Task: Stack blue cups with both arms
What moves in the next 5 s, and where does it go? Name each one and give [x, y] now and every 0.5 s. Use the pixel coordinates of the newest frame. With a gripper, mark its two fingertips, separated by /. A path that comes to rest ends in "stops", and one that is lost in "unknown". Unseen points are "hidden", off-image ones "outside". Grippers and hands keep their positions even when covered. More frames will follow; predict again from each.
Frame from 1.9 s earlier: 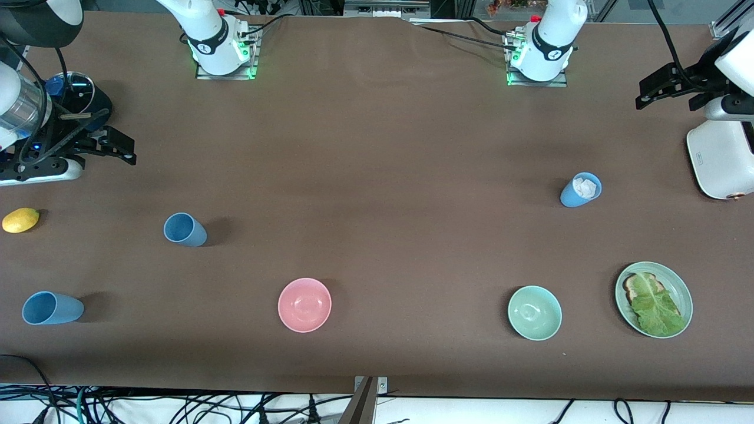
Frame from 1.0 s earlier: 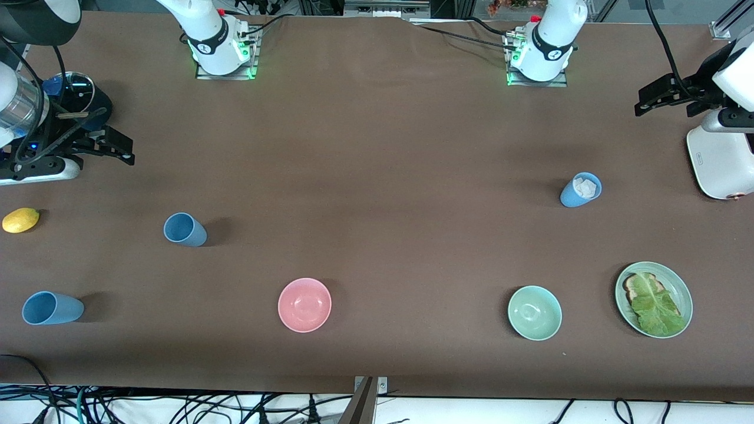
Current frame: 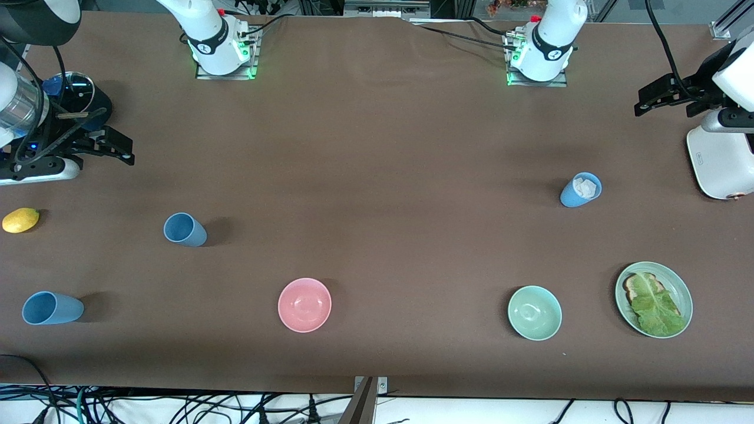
robot's left gripper: [637, 111]/[685, 112] [636, 112]/[684, 113] [636, 112]/[684, 113] [636, 113]/[683, 114] [635, 113]/[682, 114] [632, 115]/[679, 117] [632, 116]/[680, 117] [634, 116]/[681, 117] [625, 144]/[668, 146] [618, 169]/[655, 173] [603, 179]/[638, 184]
robot's right gripper: [84, 166]/[130, 161] [84, 166]/[130, 162] [84, 166]/[130, 162] [85, 167]/[131, 163] [83, 167]/[130, 163] [90, 168]/[137, 162] [118, 189]/[160, 183] [149, 227]/[187, 220] [173, 229]/[207, 223] [182, 225]/[214, 219] [184, 224]/[216, 218]

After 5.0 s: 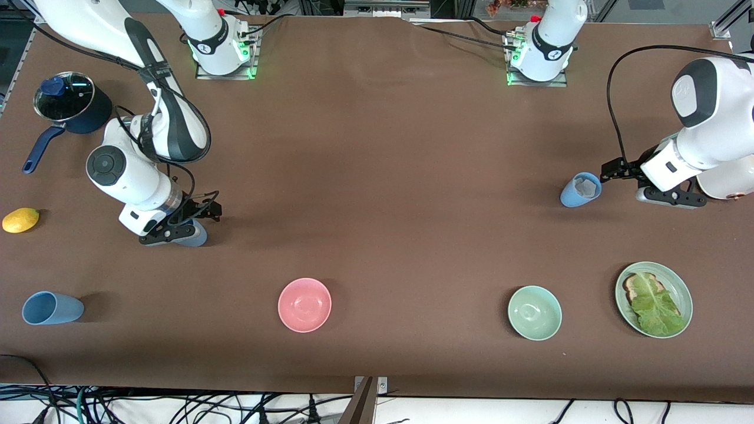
blue cup with white contents: [581, 190] [581, 190] [581, 190] [581, 190] [581, 190] [581, 190] [581, 190] [582, 190] [584, 190] [591, 184] [601, 173]
robot's left gripper: [602, 179]/[637, 184] [608, 179]/[641, 184] [599, 180]/[631, 185] [589, 180]/[621, 186] [585, 181]/[617, 187] [581, 187]/[612, 192] [581, 191]/[599, 194] [589, 194]/[591, 194] [590, 195]/[592, 196] [602, 192]/[605, 192] [618, 180]/[620, 181]

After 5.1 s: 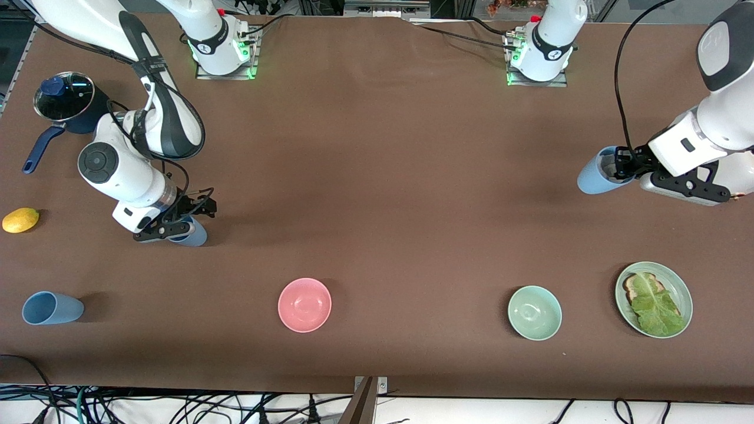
empty blue cup: [185, 230] [185, 230] [185, 230] [185, 230] [182, 229] [180, 228] [175, 228] [167, 225] [157, 219] [148, 212] [174, 215]
blue cup with white contents: [603, 171] [540, 163] [452, 153] [394, 168] [377, 194] [375, 212] stops
robot's left gripper: [617, 178]/[620, 179] [559, 172]/[561, 172] [464, 152]/[466, 151] [403, 166]/[405, 166] [388, 190]/[390, 189] [386, 212]/[388, 211] [385, 216]/[387, 215] [378, 220]/[396, 213] [371, 222]/[399, 210] [370, 209]/[401, 198] [416, 178]/[454, 172]
robot's right gripper: [180, 220]/[211, 214] [182, 220]/[210, 215] [176, 221]/[201, 216] [182, 221]/[198, 217] [189, 220]/[191, 219] [189, 221]/[191, 220] [183, 221]/[184, 221] [182, 220]/[184, 219] [172, 211]/[174, 210] [155, 202]/[157, 201] [176, 204]/[179, 204]

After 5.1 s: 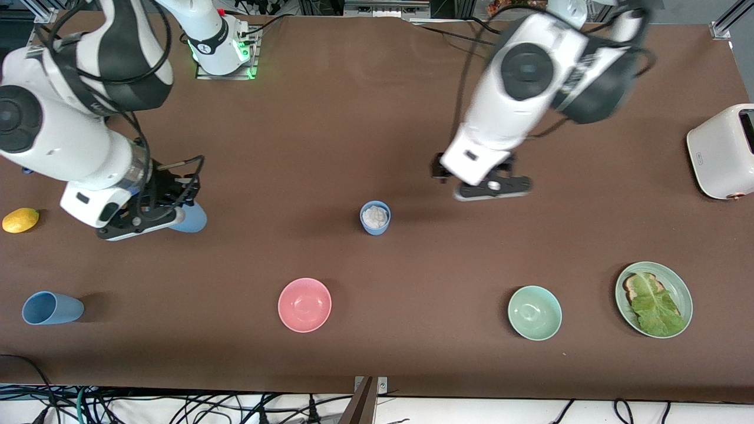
empty blue cup: [180, 216] [244, 198] [308, 190] [355, 194] [366, 205] [372, 212] stops
robot's left gripper: [442, 178]/[482, 174] [558, 182]/[605, 187] [627, 186]/[674, 187] [646, 162]/[692, 162] [656, 139]/[704, 139] [655, 126]/[701, 126] [643, 126]/[690, 129] [638, 127]/[685, 130] stops
robot's right gripper: [187, 202]/[189, 202] [252, 186]/[254, 186] [330, 174]/[332, 174] [366, 183]/[368, 183] [378, 195]/[380, 195] [381, 200]/[383, 200] [381, 201]/[383, 201] [382, 203]/[383, 203] [382, 203]/[384, 203] [379, 203]/[389, 203] [355, 211]/[390, 211]

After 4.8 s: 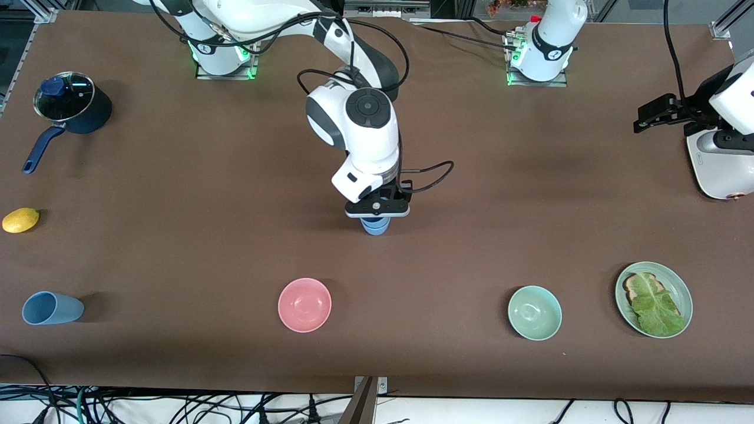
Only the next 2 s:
robot's right gripper: [368, 207]/[394, 206] [321, 212]/[359, 213] [252, 194]/[295, 192] [161, 178]/[206, 173] [94, 171]/[139, 166]

